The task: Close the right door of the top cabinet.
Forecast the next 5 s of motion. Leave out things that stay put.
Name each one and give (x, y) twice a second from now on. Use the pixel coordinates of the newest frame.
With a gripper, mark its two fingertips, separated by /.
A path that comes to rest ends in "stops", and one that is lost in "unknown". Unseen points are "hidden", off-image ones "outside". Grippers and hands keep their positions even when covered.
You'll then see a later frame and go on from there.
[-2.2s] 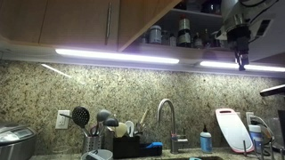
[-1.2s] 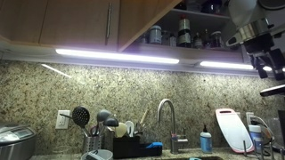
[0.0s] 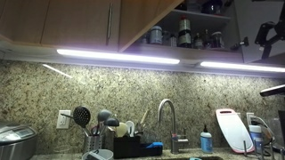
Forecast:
black robot gripper: (264, 58)/(283, 58) (276, 48)/(283, 47) (283, 42)/(283, 40) outside outside outside outside outside outside outside outside

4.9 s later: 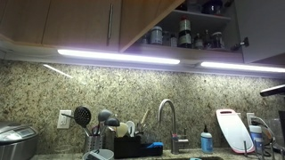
wooden cabinet door with metal handle: (143, 17) (143, 17) (143, 17) (143, 17) (143, 17) (143, 17) (143, 17) (145, 17) (147, 17) (151, 18) (156, 19)

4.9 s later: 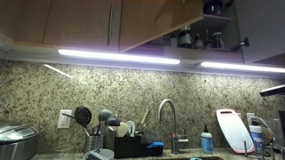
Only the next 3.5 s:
wooden cabinet door with metal handle: (155, 19) (160, 21) (159, 23) (159, 24) (159, 24) (158, 25) (157, 25) (155, 26)

